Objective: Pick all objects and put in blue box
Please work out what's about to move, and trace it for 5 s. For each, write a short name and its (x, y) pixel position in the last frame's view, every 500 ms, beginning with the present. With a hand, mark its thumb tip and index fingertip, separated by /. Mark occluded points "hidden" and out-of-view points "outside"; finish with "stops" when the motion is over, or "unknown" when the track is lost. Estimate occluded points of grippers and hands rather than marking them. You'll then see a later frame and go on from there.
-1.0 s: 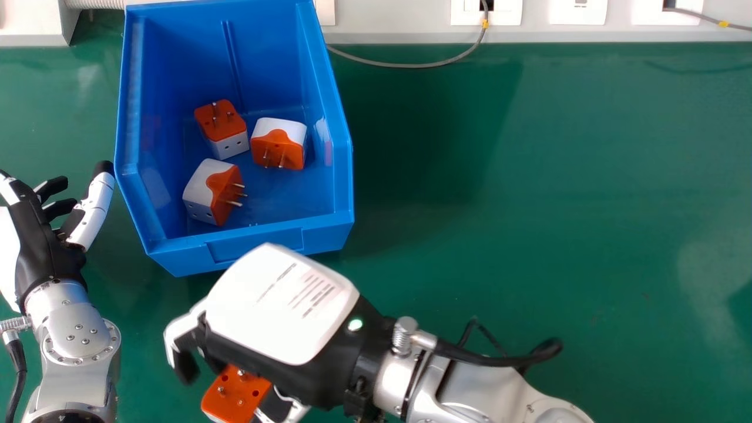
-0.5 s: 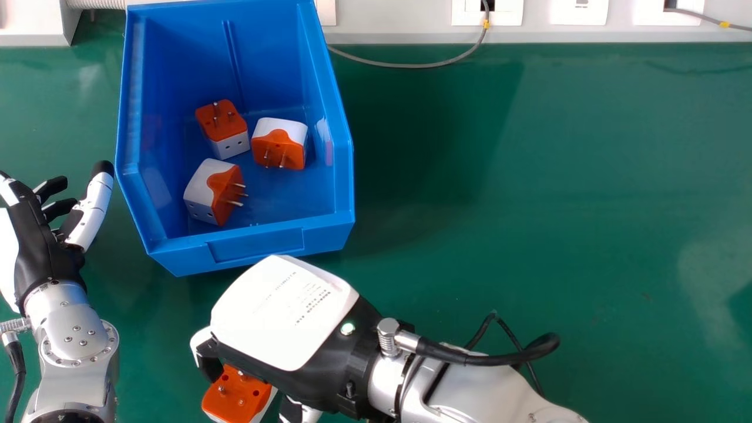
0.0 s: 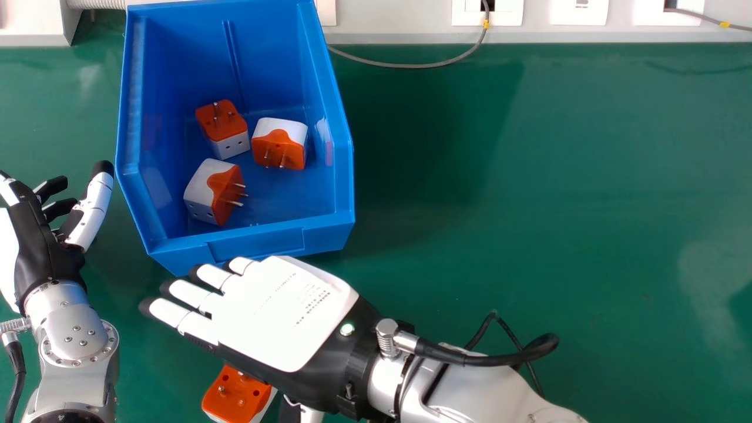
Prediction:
orange and white plug adapter: (239, 396) (239, 396) (239, 396) (233, 399) (228, 401) (234, 414) (234, 420) (224, 409) (219, 392) (222, 365) (239, 314)
right robot hand: (296, 422)/(145, 307) (294, 422)/(167, 336) (282, 422)/(174, 360) (268, 422)/(168, 381) (260, 422)/(185, 399) (255, 422)/(199, 417) (248, 422)/(191, 422) (235, 422)/(172, 403) (225, 422)/(160, 379) (215, 419)/(160, 348) (220, 376)/(178, 295)

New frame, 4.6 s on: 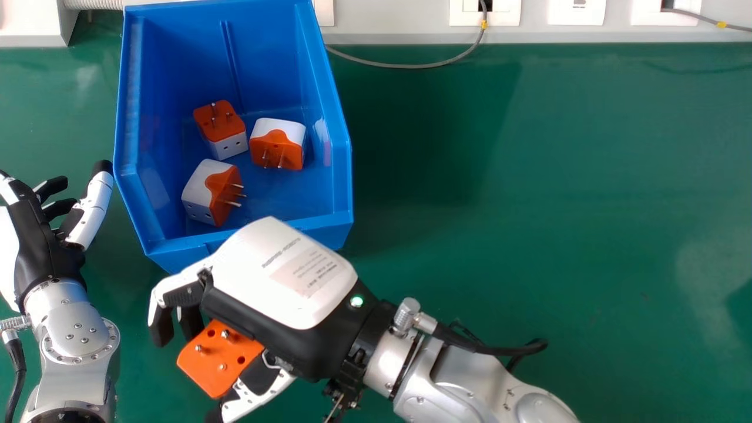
orange and white plug adapter: (223, 357) (245, 299) (255, 228) (234, 124) (210, 68) (216, 111) (238, 115) (261, 149) (285, 182) stops
right robot hand: (213, 417)/(161, 340) (222, 362)/(185, 279) (224, 292)/(196, 204) (205, 185)/(173, 92) (189, 122)/(154, 33) (211, 158)/(173, 86) (232, 156)/(192, 76) (215, 150)/(186, 41) (198, 144)/(179, 5) (283, 159)/(323, 0) (336, 169)/(411, 0)

